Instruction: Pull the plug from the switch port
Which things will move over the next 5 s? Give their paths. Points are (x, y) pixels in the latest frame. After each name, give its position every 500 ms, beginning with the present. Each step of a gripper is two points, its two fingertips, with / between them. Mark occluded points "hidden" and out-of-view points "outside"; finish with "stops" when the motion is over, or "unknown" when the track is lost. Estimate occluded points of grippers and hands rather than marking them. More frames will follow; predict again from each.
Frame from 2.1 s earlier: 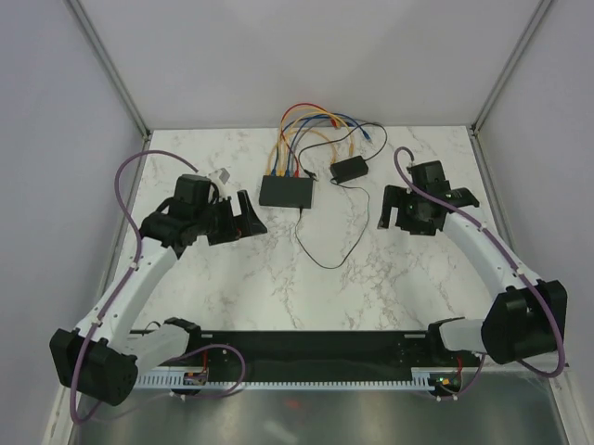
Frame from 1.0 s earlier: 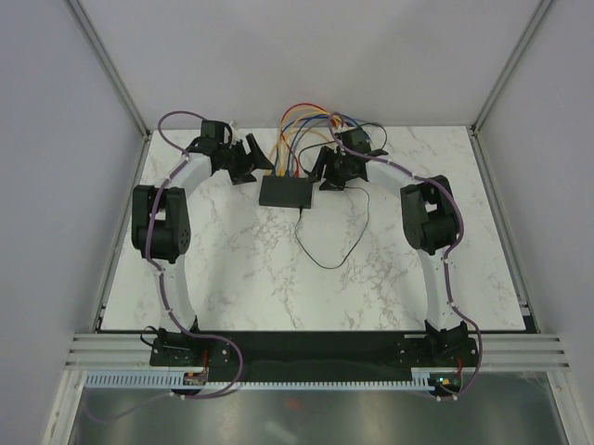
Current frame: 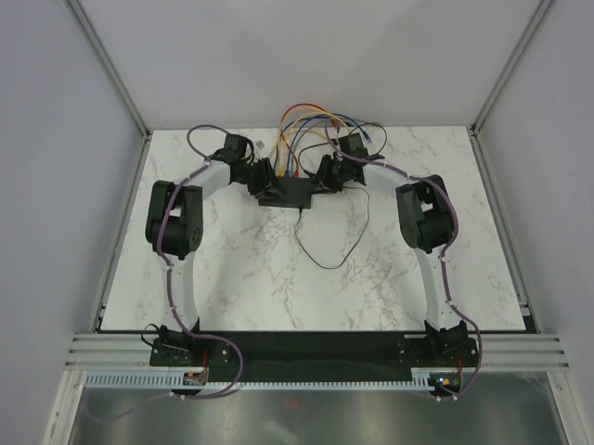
black network switch: (286, 192) (286, 192) (286, 192) (290, 202) (298, 223) (299, 235) stops
red ethernet cable: (298, 130) (298, 130) (298, 130) (293, 138) (286, 156) (288, 167) stops
grey ethernet cable: (315, 136) (315, 136) (315, 136) (311, 142) (308, 154) (314, 160) stops
blue ethernet cable: (299, 133) (299, 133) (299, 133) (292, 140) (276, 156) (267, 164) stops
blue ethernet cable: (320, 133) (320, 133) (320, 133) (315, 139) (308, 153) (311, 162) stops
yellow ethernet cable: (310, 131) (310, 131) (310, 131) (305, 137) (297, 151) (299, 159) stops
yellow ethernet cable: (300, 145) (300, 145) (300, 145) (298, 151) (297, 164) (298, 170) stops
robot's left gripper: (279, 197)/(285, 193) (257, 186)/(273, 179) (260, 191)/(273, 185) (264, 200)/(272, 197) (272, 244)/(282, 241) (280, 229)/(292, 227) (297, 238)/(308, 235) (296, 241)/(307, 237) (298, 243)/(309, 237) stops
robot's right gripper: (308, 191)/(312, 193) (309, 192)/(316, 195) (305, 189)/(312, 191) (307, 191)/(312, 192) (319, 225)/(324, 226) (335, 241)/(346, 241) (325, 252)/(332, 252) (318, 254)/(323, 254) (319, 255)/(319, 255) (323, 254)/(323, 254) (324, 258)/(324, 258)

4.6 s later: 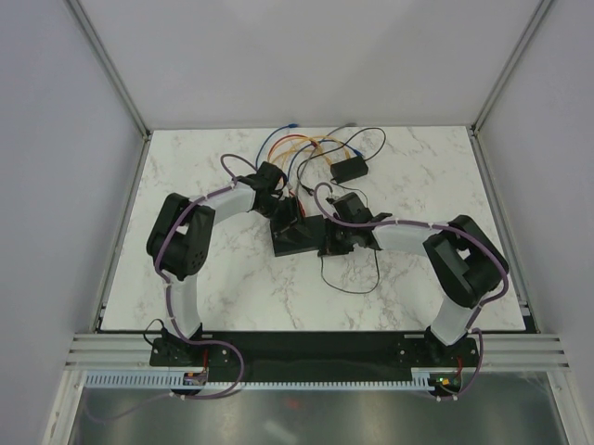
black power adapter with cord: (349, 170) (349, 170) (349, 170) (349, 170) (349, 170) (349, 170) (349, 170) (351, 173) (368, 176) (397, 177) (398, 177)
robot's left gripper: (301, 243)/(311, 237) (302, 244)/(312, 238) (293, 246)/(307, 240) (274, 240)/(290, 237) (264, 249)/(281, 247) (264, 250)/(281, 247) (263, 251)/(280, 248) (263, 252)/(281, 249) (263, 252)/(281, 249) (266, 251)/(284, 248) (263, 240)/(284, 234)
robot's right gripper: (320, 256)/(320, 256) (331, 263)/(331, 263) (351, 240)/(351, 240) (351, 192)/(351, 192) (358, 186)/(358, 186) (354, 164)/(354, 164) (350, 157)/(350, 157) (377, 166)/(377, 166) (439, 174)/(439, 174) (410, 175)/(431, 184) (349, 198)/(369, 201)

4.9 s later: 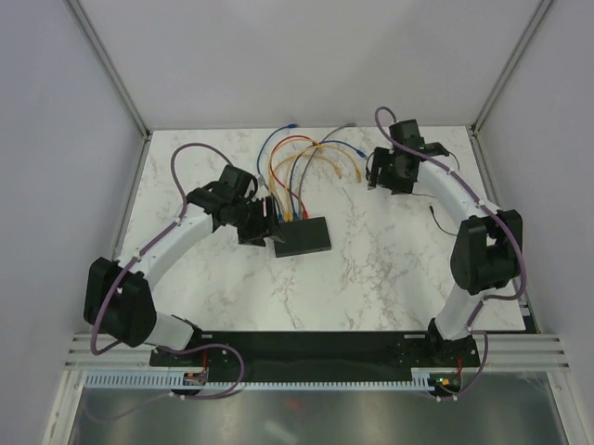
blue ethernet cable: (268, 166) (268, 166) (270, 166) (278, 167) (278, 167) (278, 167) (280, 167) stops
yellow ethernet cable: (302, 174) (302, 174) (304, 175) (315, 178) (316, 180) (316, 182) (318, 183) stops
robot's left gripper: (265, 243)/(284, 239) (264, 235)/(280, 227) (268, 238)/(282, 231) (265, 256)/(276, 251) (266, 240)/(283, 233) (269, 220)/(289, 213) (273, 229)/(290, 223) (267, 273)/(283, 267) (286, 235)/(298, 230) (287, 245)/(295, 240) (287, 246)/(296, 240)
robot's right gripper: (371, 188)/(392, 192) (330, 221)/(339, 223) (324, 230)/(327, 230) (320, 256)/(321, 256) (315, 241)/(323, 242) (310, 225)/(322, 225) (308, 226)/(315, 227) (310, 232)/(318, 232) (310, 223)/(318, 225) (307, 224)/(312, 226) (308, 224)/(310, 225)

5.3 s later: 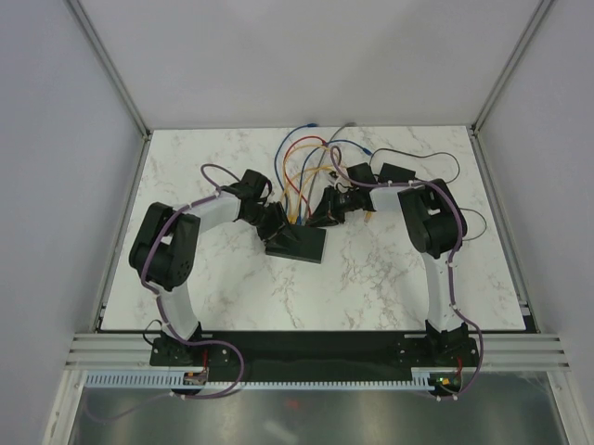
red ethernet cable: (300, 172) (300, 167) (304, 143) (323, 159) (337, 186) (374, 193) (382, 179) (394, 142) (350, 183) (338, 203) (291, 240)
grey ethernet cable: (322, 167) (322, 167) (322, 167) (322, 167) (322, 167) (324, 168) (327, 170) (343, 170) (358, 186) stops
blue ethernet cable: (321, 164) (321, 164) (321, 164) (321, 164) (324, 162) (328, 165) (328, 165) (334, 166) (350, 185) stops
yellow ethernet cable: (314, 171) (314, 171) (315, 171) (315, 171) (325, 175) (328, 178) stops
yellow ethernet cable: (321, 185) (321, 185) (323, 183) (322, 184) (318, 195) stops
robot's left gripper: (289, 248)/(298, 241) (291, 251)/(300, 243) (291, 251)/(299, 243) (291, 251)/(299, 244) (291, 251)/(299, 244) (290, 251)/(299, 244) (290, 250)/(299, 244) (290, 250)/(299, 244) (287, 250)/(298, 243) (287, 235)/(301, 229) (299, 210)/(317, 219)
robot's right gripper: (309, 225)/(311, 226) (311, 214)/(312, 215) (329, 187)/(330, 187) (346, 200)/(347, 200) (370, 234)/(371, 234) (427, 235)/(429, 236) (443, 178)/(444, 179) (443, 112)/(445, 113) (392, 143)/(393, 144) (377, 167)/(379, 168) (343, 185)/(344, 186)

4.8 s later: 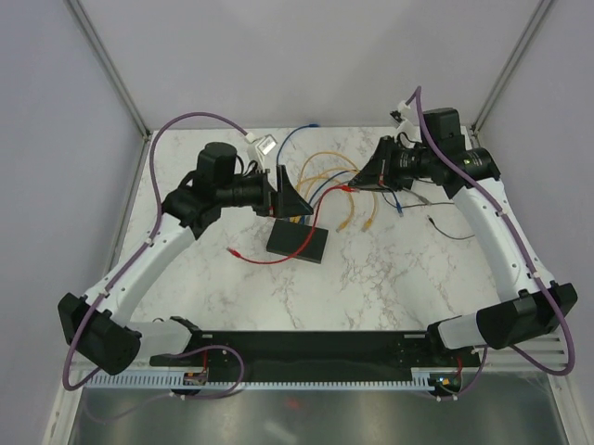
red ethernet cable: (298, 236) (275, 242) (242, 223) (210, 204) (189, 179) (183, 205) (174, 207) stops
robot's left gripper: (295, 207)/(312, 210) (294, 217)/(313, 231) (286, 213)/(286, 213) (205, 206)/(205, 206) (169, 189)/(169, 189) (156, 191)/(163, 192) (153, 196)/(181, 191) (259, 216)/(276, 213) (280, 234)/(293, 229) (281, 241)/(295, 236) (284, 243)/(299, 237)
robot's right gripper: (350, 184)/(351, 185) (338, 181)/(339, 182) (332, 175)/(336, 180) (324, 185)/(337, 195) (321, 205)/(334, 212) (321, 211)/(334, 217) (319, 216)/(329, 219) (311, 216)/(320, 219) (305, 218)/(312, 221) (307, 224)/(310, 225) (306, 225)/(306, 225)

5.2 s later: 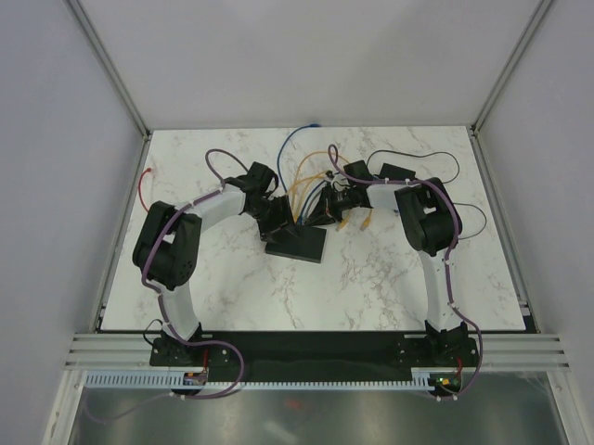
grey ethernet cable: (359, 188) (359, 188) (358, 188) (357, 188) (356, 187) (355, 181) (359, 176) (349, 198) (342, 218) (333, 235) (301, 238)
robot's left gripper: (284, 243)/(299, 237) (283, 240)/(297, 234) (284, 240)/(298, 234) (284, 240)/(298, 234) (286, 245)/(301, 236) (287, 246)/(301, 236) (282, 247)/(297, 240) (285, 215)/(302, 210) (307, 240)/(323, 231) (330, 235)/(330, 235) (300, 237)/(300, 237)
robot's right gripper: (306, 225)/(306, 225) (304, 224)/(306, 226) (300, 221)/(304, 225) (302, 224)/(303, 225) (302, 222)/(303, 223) (307, 207)/(308, 208) (306, 202)/(307, 203) (323, 243)/(324, 244) (342, 277)/(343, 277) (343, 286)/(345, 286) (336, 233)/(347, 234)

